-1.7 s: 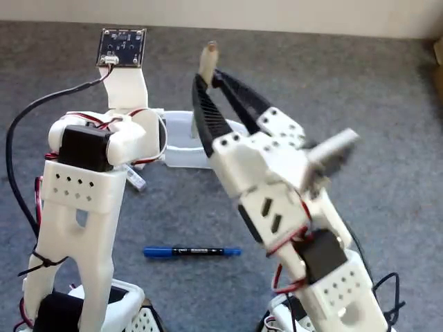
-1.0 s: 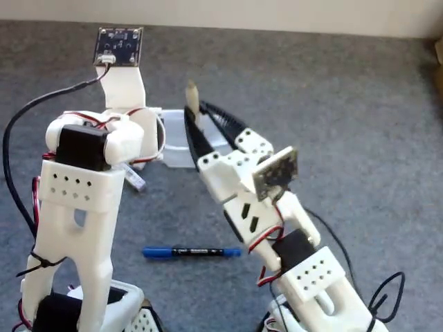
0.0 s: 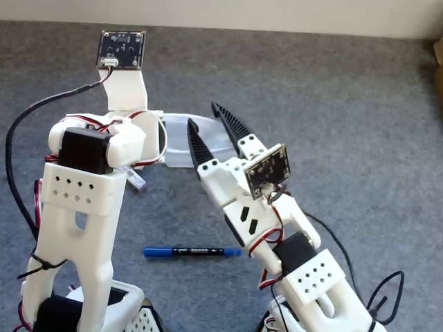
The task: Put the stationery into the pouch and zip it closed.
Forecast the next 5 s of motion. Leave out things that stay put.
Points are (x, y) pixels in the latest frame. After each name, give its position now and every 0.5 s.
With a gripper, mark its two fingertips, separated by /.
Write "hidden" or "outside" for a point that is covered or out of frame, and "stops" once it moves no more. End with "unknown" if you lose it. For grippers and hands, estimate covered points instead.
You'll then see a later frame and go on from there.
white mesh zipper pouch: (201, 140) (175, 133) (150, 126) (119, 127) (89, 136) (77, 138) (72, 139) (72, 139) (73, 139) (73, 140) (82, 140)
beige pen: hidden hidden hidden (131, 131) (102, 140) (88, 142) (82, 143) (82, 144) (83, 144) (84, 145) (93, 145)
blue and black marker: (192, 252) (192, 252) (192, 252) (192, 252) (192, 252) (192, 252) (193, 255) (195, 260) (198, 262) (203, 263) hidden
left gripper: (157, 146)/(157, 140) (132, 143)/(132, 138) (107, 141)/(107, 135) (79, 145)/(79, 139) (55, 157)/(54, 151) (46, 163)/(46, 158) (43, 165)/(42, 160) (43, 165)/(42, 160) (43, 166)/(43, 160) (44, 166)/(43, 160) (51, 165)/(51, 159)
right gripper: (190, 119)/(213, 103) (184, 148)/(205, 131) (177, 177)/(197, 159) (166, 205)/(183, 185) (155, 230)/(170, 209) (157, 248)/(171, 228) (158, 258)/(170, 239) (161, 257)/(170, 241) (165, 255)/(171, 243) (175, 248)/(182, 238) (184, 228)/(193, 219)

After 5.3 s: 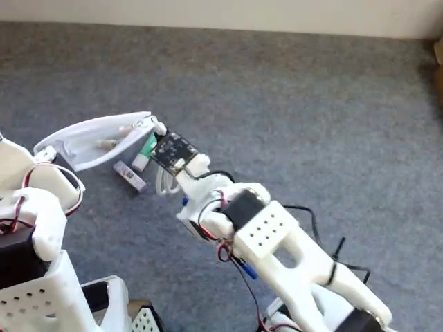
white mesh zipper pouch: (96, 140) (98, 142) (99, 141) (99, 141) (99, 141) (99, 141) (101, 142) (102, 147) (102, 145) (83, 140) (54, 136)
beige pen: (107, 145) (109, 148) (109, 147) (109, 147) (109, 147) (109, 147) hidden hidden (100, 151) (83, 152) (55, 154)
blue and black marker: (219, 239) (210, 221) (188, 193) (168, 149) (153, 127) (136, 121) (117, 138) (103, 160) (105, 156) (90, 149) (62, 147)
left gripper: (63, 163)/(63, 157) (67, 162)/(67, 156) (68, 160)/(68, 154) (68, 160)/(68, 154) (68, 160)/(68, 154) (68, 160)/(68, 154) (69, 160)/(69, 154) (70, 160)/(70, 154) (70, 160)/(70, 154) (54, 161)/(54, 156) (28, 163)/(27, 158)
right gripper: (184, 210)/(194, 202) (181, 192)/(195, 183) (176, 162)/(194, 154) (166, 125)/(190, 116) (154, 105)/(180, 97) (135, 104)/(159, 96) (106, 133)/(122, 123) (89, 165)/(99, 152) (88, 167)/(105, 143) (96, 162)/(118, 134) (109, 155)/(131, 131)

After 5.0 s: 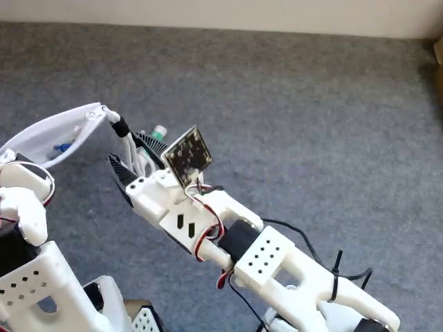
white mesh zipper pouch: (54, 136) (45, 135) (42, 134) (43, 135) (46, 134) (48, 134) (48, 135) (49, 135) (52, 134) (57, 133) (72, 133)
beige pen: (55, 154) (46, 155) (43, 154) (44, 155) (49, 153) (51, 153) (51, 154) (51, 153) (56, 152) (61, 151) (73, 148)
blue and black marker: (62, 147) (53, 148) (50, 147) (51, 148) (56, 145) (57, 146) (57, 147) (58, 146) (62, 145) (68, 144) (81, 143)
green and white glue stick: (150, 147) (150, 147) (150, 147) (150, 147) (150, 147) (151, 150) (156, 160) (162, 165) (168, 166) (173, 159) (176, 151)
left gripper: (28, 163)/(27, 158) (20, 165)/(18, 159) (18, 165)/(17, 160) (19, 165)/(17, 160) (24, 163)/(22, 158) (25, 163)/(24, 157) (25, 163)/(24, 157) (26, 162)/(24, 157) (30, 162)/(28, 156) (35, 160)/(33, 154) (47, 157)/(47, 151)
right gripper: (109, 155)/(131, 131) (131, 119)/(153, 111) (133, 101)/(157, 104) (136, 118)/(163, 124) (132, 130)/(165, 138) (142, 136)/(167, 145) (153, 145)/(169, 153) (159, 151)/(173, 157) (162, 154)/(177, 156) (165, 149)/(180, 148) (168, 141)/(184, 140)

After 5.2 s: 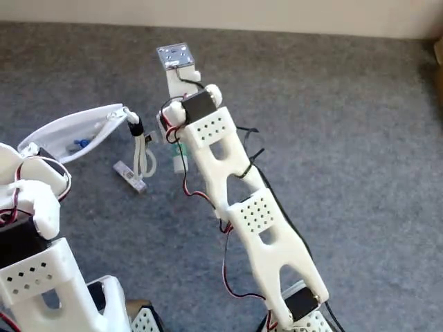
green and white glue stick: (179, 146) (176, 133) (176, 133) (173, 108) (158, 93) (150, 102) (197, 136) (235, 162) (153, 86) (128, 85) (100, 92)
right gripper: (170, 136)/(186, 135) (167, 123)/(184, 122) (167, 122)/(184, 122) (162, 96)/(182, 95) (144, 80)/(168, 73) (135, 86)/(167, 70) (183, 122)/(224, 99) (222, 151)/(268, 129) (143, 71)/(174, 58) (119, 74)/(148, 62) (91, 85)/(116, 73)

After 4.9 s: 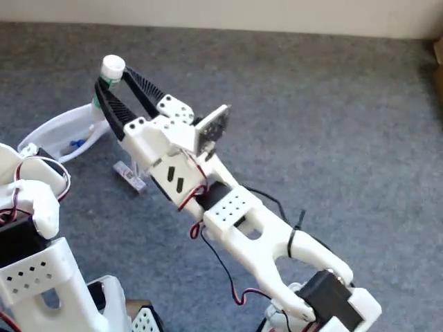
white mesh zipper pouch: (70, 132) (71, 134) (74, 133) (74, 133) (74, 134) (76, 136) (75, 137) (51, 140) (22, 143) (19, 144) (18, 144)
blue and black marker: (78, 143) hidden hidden hidden hidden hidden (88, 146) (63, 150) (30, 155) (27, 156) (25, 156)
green and white glue stick: (107, 89) (73, 107) (78, 121) (85, 116) (82, 130) (73, 150) (68, 154) (44, 160) (11, 168) (9, 169) (8, 169)
left gripper: (48, 156)/(47, 151) (48, 156)/(48, 151) (50, 156)/(49, 151) (50, 156)/(49, 151) (50, 156)/(49, 151) (51, 157)/(50, 151) (50, 158)/(49, 153) (29, 168)/(28, 163) (4, 181)/(3, 176) stops
right gripper: (98, 80)/(124, 68) (62, 105)/(87, 91) (66, 122)/(82, 105) (70, 115)/(90, 94) (74, 114)/(104, 84) (83, 106)/(105, 84) (119, 86)/(124, 82) (144, 104)/(150, 100) (149, 142)/(156, 135) (136, 170)/(148, 158) (129, 186)/(142, 174)

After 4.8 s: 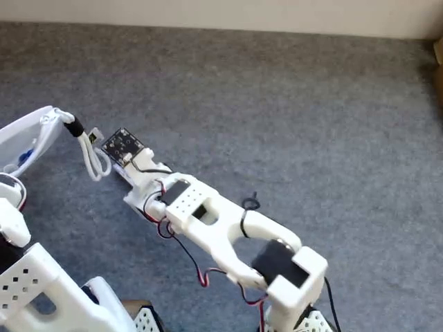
white mesh zipper pouch: (18, 144) (17, 143) (19, 144) (29, 142) (72, 137) (107, 139) (125, 144) (122, 144) (118, 144) stops
blue and black marker: (26, 157) (25, 155) (27, 156) (39, 152) (82, 145) (117, 146) (135, 150) (133, 151) (128, 151) stops
green and white glue stick: (8, 170) (8, 169) (10, 169) (21, 165) (62, 153) (94, 149) (109, 149) (107, 149) (104, 150) stops
small lavender eraser: (130, 176) (130, 175) (136, 172) (167, 175) (215, 195) (246, 207) (257, 211) (255, 212) hidden hidden (234, 167)
left gripper: (2, 183)/(1, 178) (2, 183)/(1, 178) (3, 183)/(1, 177) (12, 177)/(11, 172) (47, 161)/(47, 155) (77, 154)/(78, 149) (93, 154)/(93, 149) (91, 154)/(91, 149) stops
right gripper: (129, 187)/(143, 172) (131, 185)/(141, 175) (141, 182)/(149, 173) (172, 185)/(179, 176) (220, 206)/(228, 196) (249, 218)/(258, 209) (255, 220)/(267, 211) (249, 215)/(262, 207) (247, 207)/(258, 200) (241, 190)/(253, 182) (221, 168)/(236, 159)

